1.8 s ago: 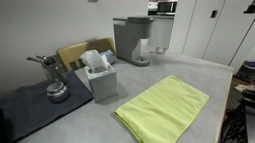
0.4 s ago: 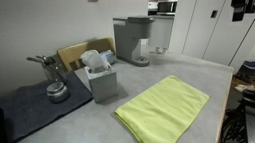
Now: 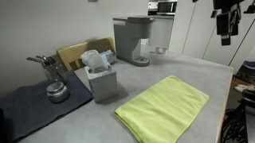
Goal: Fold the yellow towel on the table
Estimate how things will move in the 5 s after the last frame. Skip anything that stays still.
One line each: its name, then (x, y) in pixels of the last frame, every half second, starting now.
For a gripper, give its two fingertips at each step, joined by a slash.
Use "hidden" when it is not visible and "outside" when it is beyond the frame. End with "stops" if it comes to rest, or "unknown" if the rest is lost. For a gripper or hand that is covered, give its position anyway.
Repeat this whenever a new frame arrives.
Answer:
gripper: (233, 35)/(226, 44) (228, 51)/(222, 61) (222, 59)/(216, 68) (216, 59)/(209, 68) (195, 69)/(187, 77) (193, 74)/(184, 82) (190, 77)/(183, 84) (186, 80)/(183, 85) (186, 80)/(183, 85) (184, 81)/(179, 87) (184, 81)/(178, 87)

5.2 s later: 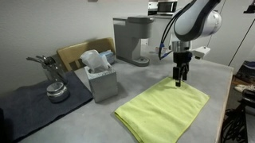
yellow towel: (163, 111) (163, 111) (163, 111) (163, 111) (163, 111) (163, 111) (162, 110) (162, 109) (160, 108) (158, 108) (157, 107)
gripper: (184, 80)/(179, 86) (184, 81)/(181, 85) (183, 81)/(182, 83) (182, 82)/(181, 84) (181, 83)/(180, 84) (180, 84)/(180, 84) (180, 80)/(180, 81) (178, 75)/(178, 76) (174, 74)/(174, 74) (169, 75)/(169, 75) (164, 75)/(164, 75)

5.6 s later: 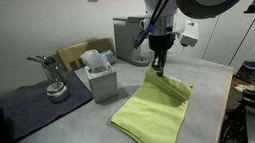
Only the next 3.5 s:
yellow towel: (154, 106) (155, 109) (155, 110) (154, 110) (153, 113) (150, 119) (150, 121) (148, 121)
gripper: (160, 75)/(159, 75) (165, 80)/(165, 81) (165, 82)/(165, 83) (160, 82)/(160, 82) (151, 85)/(150, 86) (142, 94)/(142, 94) (142, 103)/(142, 104) (159, 103)/(157, 116)

